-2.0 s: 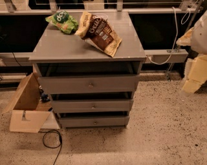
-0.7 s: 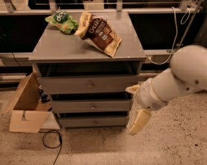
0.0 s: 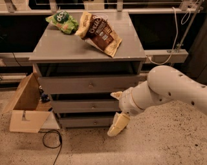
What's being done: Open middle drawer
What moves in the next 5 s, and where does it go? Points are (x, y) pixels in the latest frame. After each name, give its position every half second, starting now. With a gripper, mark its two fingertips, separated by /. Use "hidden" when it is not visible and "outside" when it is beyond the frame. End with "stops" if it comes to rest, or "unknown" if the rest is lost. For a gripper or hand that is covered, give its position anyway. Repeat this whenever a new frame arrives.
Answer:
robot gripper: (111, 94)/(109, 135) (112, 96)/(110, 135) (114, 99)/(112, 132) (115, 101)/(114, 130) (115, 101)/(114, 127) (113, 98)/(112, 124) (111, 96)/(111, 121) (107, 96)/(109, 121) (106, 97)/(107, 121) (105, 97)/(105, 117) (104, 100)/(104, 114)

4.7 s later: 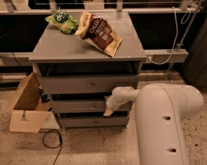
gray wooden drawer with knob: (93, 104) (92, 107) (92, 108) (92, 108) (92, 109) (92, 109) (92, 109) (92, 109) (92, 109) (92, 112) (92, 115)
robot gripper: (105, 97)/(104, 115) (104, 102)/(104, 113) (104, 104)/(104, 113) (104, 104)/(104, 113) (104, 104)/(104, 114) (105, 103)/(105, 118) (105, 101)/(107, 123) (106, 102)/(108, 127) (106, 105)/(109, 130) (106, 113)/(108, 126) (106, 119)/(107, 129)

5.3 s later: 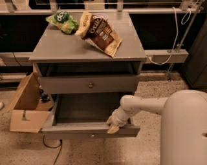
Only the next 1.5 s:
robot gripper: (107, 122)/(108, 132) (107, 123)/(108, 132) (108, 123)/(110, 131) (120, 109)/(125, 137)

